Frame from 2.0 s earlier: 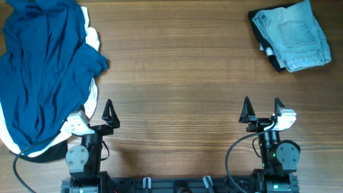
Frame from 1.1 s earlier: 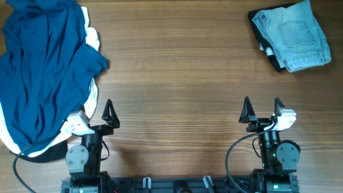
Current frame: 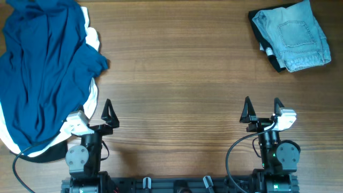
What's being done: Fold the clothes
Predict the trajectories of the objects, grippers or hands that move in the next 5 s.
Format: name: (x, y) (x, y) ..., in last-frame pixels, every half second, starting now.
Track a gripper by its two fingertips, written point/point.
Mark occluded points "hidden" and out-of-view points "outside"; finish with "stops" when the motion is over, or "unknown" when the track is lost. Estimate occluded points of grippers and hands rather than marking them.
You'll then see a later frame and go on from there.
robot's left gripper: (82, 105)/(108, 100) (70, 101)/(98, 95) (75, 107)/(101, 99) (75, 107)/(101, 99) (68, 95)/(97, 86) (79, 63)/(106, 54) (87, 73)/(111, 62) (92, 73)/(110, 64) (82, 45)/(83, 44) (86, 54)/(91, 51) (92, 63)/(106, 57)
robot's right gripper: (248, 98)/(274, 98) (258, 94)/(290, 97) (255, 96)/(286, 99) (254, 97)/(284, 99) (247, 98)/(276, 98) (235, 97)/(260, 96) (227, 92)/(250, 92) (223, 95)/(244, 96) (222, 100)/(243, 100) stops

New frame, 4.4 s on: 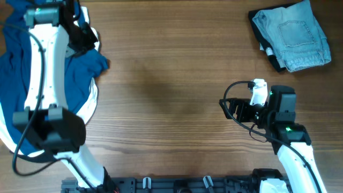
robot's left gripper: (86, 51)/(92, 48) (81, 67)/(96, 60) (96, 71)/(108, 67) (87, 74)/(100, 68) (91, 78)/(105, 72) (100, 75)/(101, 75) (90, 68)/(103, 63) (84, 61)/(99, 55) (97, 66)/(97, 66) (100, 54)/(100, 54) (92, 43)/(96, 42)
robot's right gripper: (221, 102)/(242, 102) (221, 102)/(242, 103) (220, 105)/(240, 104) (219, 107)/(239, 107) (218, 108)/(238, 107) stops

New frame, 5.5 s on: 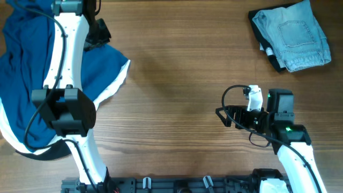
robot's left gripper: (94, 48)/(104, 44) (110, 60)/(120, 57) (118, 66)/(118, 66) (115, 63)/(115, 63) (119, 36)/(119, 36) (100, 38)/(102, 37) (106, 61)/(117, 58) (114, 69)/(125, 66) (117, 71)/(126, 68) (122, 68)/(122, 68) (124, 55)/(124, 55)

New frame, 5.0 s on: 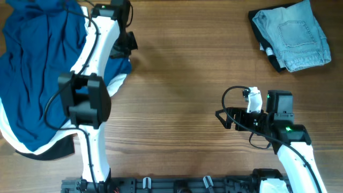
blue shirt: (54, 73) (55, 73) (55, 73) (55, 72) (55, 72) (54, 63) (53, 54) (79, 50) (106, 52) (129, 45) (159, 38)
white garment: (56, 88) (56, 88) (56, 88) (56, 88) (56, 88) (56, 88) (57, 88) (57, 88) (59, 89) (64, 91) (69, 89)
black garment: (47, 103) (47, 103) (47, 103) (47, 103) (48, 102) (48, 102) (48, 102) (48, 101) (49, 98) (51, 95) (55, 89)
robot's left gripper: (124, 55)/(124, 55) (109, 36)/(109, 36) (118, 69)/(133, 65) (125, 73)/(125, 73) (131, 58)/(131, 58) (114, 31)/(114, 31) (122, 16)/(122, 16) (167, 11)/(167, 11) (204, 26)/(204, 26) outside outside

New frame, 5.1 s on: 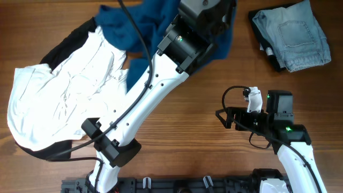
blue shirt: (165, 36) (166, 41) (167, 45) (167, 49) (167, 49) (166, 49) stops
robot's right gripper: (218, 113)/(237, 113) (218, 111)/(237, 112) (219, 95)/(238, 95) (214, 102)/(232, 105) (203, 92)/(222, 91) (191, 109)/(208, 109) (183, 94)/(199, 88) (180, 102)/(197, 91) (181, 104)/(198, 93) (180, 101)/(196, 90) (179, 96)/(191, 86)

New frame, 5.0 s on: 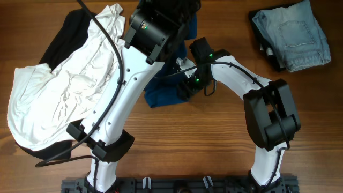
blue shirt: (164, 50) (162, 51) (164, 51) (176, 51) (197, 42) (215, 18) (221, 14) (206, 20) (204, 23) (202, 27) (201, 29)
robot's right gripper: (179, 96)/(191, 86) (176, 103)/(181, 97) (181, 92)/(181, 92) (236, 62)/(236, 62) (270, 18)/(270, 18) outside outside outside outside outside outside

